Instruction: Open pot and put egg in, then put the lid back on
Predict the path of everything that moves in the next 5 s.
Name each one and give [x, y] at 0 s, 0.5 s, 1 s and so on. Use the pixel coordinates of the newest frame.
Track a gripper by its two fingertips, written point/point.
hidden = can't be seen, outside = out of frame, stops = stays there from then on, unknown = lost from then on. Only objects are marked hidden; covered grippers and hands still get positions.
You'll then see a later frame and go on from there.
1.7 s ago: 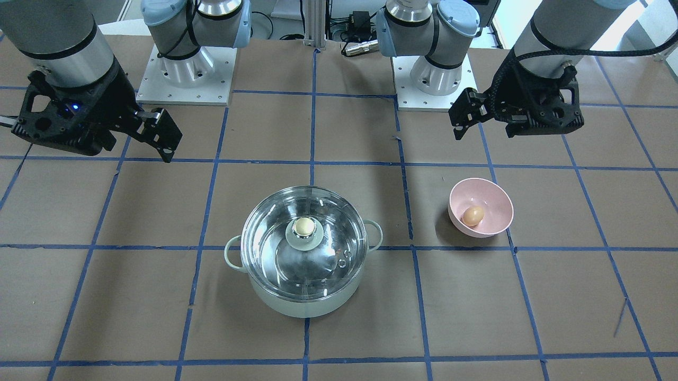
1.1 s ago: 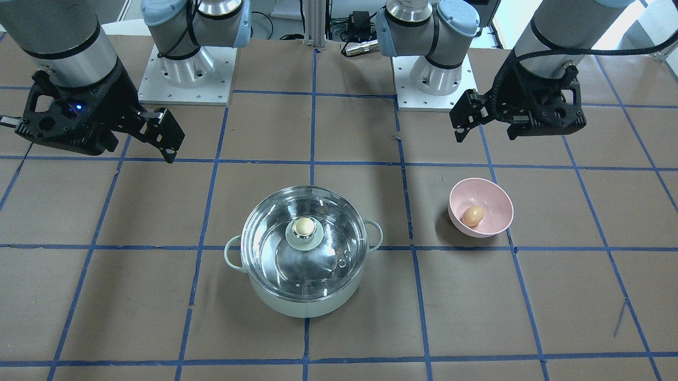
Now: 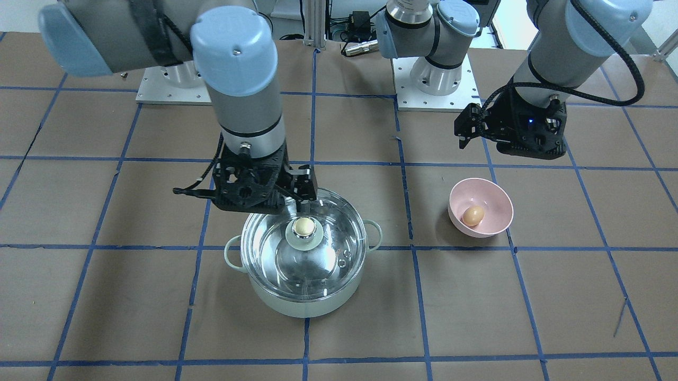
glass pot lid: [304, 241] [304, 241] [304, 241] [304, 241] [304, 241] [304, 241] [301, 239] [259, 206] [206, 173] [174, 169] [143, 164]
robot's left gripper: [509, 151]/[463, 145] [522, 168]/[478, 159] [508, 184]/[467, 176] [499, 194]/[460, 186] [497, 198]/[459, 189] [500, 204]/[464, 197] [497, 207]/[462, 199] [496, 210]/[461, 203] [496, 216]/[462, 208] [495, 218]/[462, 210] [491, 219]/[462, 213]
robot's right gripper: [298, 209]/[247, 205] [325, 217]/[278, 215] [326, 223]/[280, 222] [328, 231]/[282, 229] [328, 234]/[283, 232] [320, 234]/[292, 233] [316, 229]/[291, 229] [287, 191]/[258, 189] [205, 159]/[174, 157] [155, 156]/[123, 153] [154, 151]/[123, 148]

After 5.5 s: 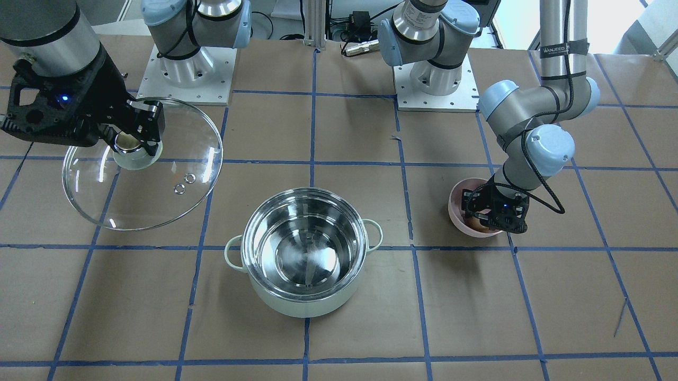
brown egg: [477, 220] [479, 221] [481, 222] [483, 222] [486, 220] [488, 219] [461, 217] [435, 216] [397, 223] [356, 236] [350, 238]
robot's left gripper: [484, 220]/[467, 216] [484, 220]/[467, 216] [484, 220]/[467, 216] [489, 223]/[472, 219] [493, 224]/[475, 220] [493, 217]/[475, 213] [497, 208]/[477, 205] [469, 209]/[446, 207] [402, 220]/[379, 216] [367, 232]/[345, 228] [349, 231]/[327, 227]

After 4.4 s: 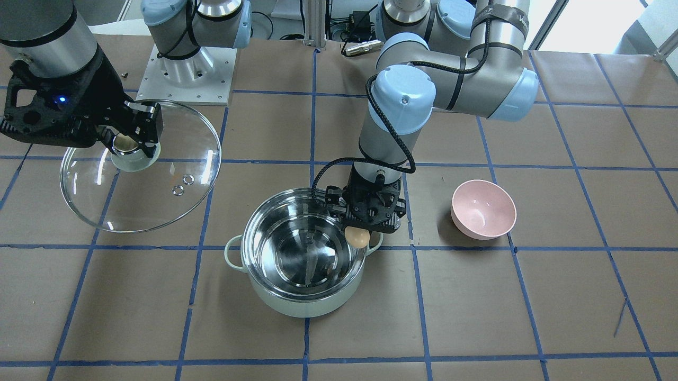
glass pot lid: [140, 166] [140, 166] [141, 166] [141, 166] [161, 173] [203, 192] [261, 218] [301, 236] stops
brown egg: [357, 236] [351, 238] [344, 239] [338, 241] stops
robot's left gripper: [368, 231]/[346, 227] [351, 232]/[329, 227] [346, 230]/[320, 224] [365, 223]/[320, 213] [443, 197]/[394, 194] [496, 162]/[447, 163] [530, 131]/[480, 136] [510, 125]/[462, 129] [502, 110]/[452, 112] [506, 126]/[456, 129] [504, 136]/[453, 139]
robot's right gripper: [152, 153]/[120, 150] [152, 153]/[121, 150] [152, 153]/[121, 151] [152, 153]/[121, 151] [159, 155]/[128, 152] [238, 180]/[208, 178] [306, 216]/[279, 215] [314, 227]/[288, 226] [325, 228]/[300, 227] [320, 229]/[294, 229] [318, 228]/[293, 228]

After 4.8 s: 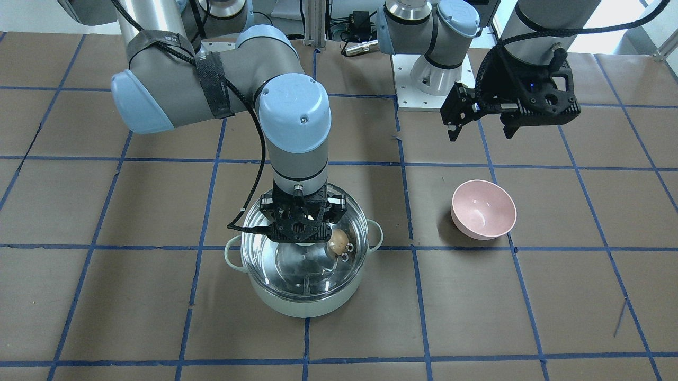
robot's right gripper: [318, 229]/[293, 228] [318, 228]/[293, 228] [318, 228]/[293, 228] [319, 230]/[294, 230] [319, 231]/[294, 231] [321, 231]/[291, 231] [320, 210]/[271, 210] [255, 150]/[201, 147] [212, 126]/[156, 124] stops

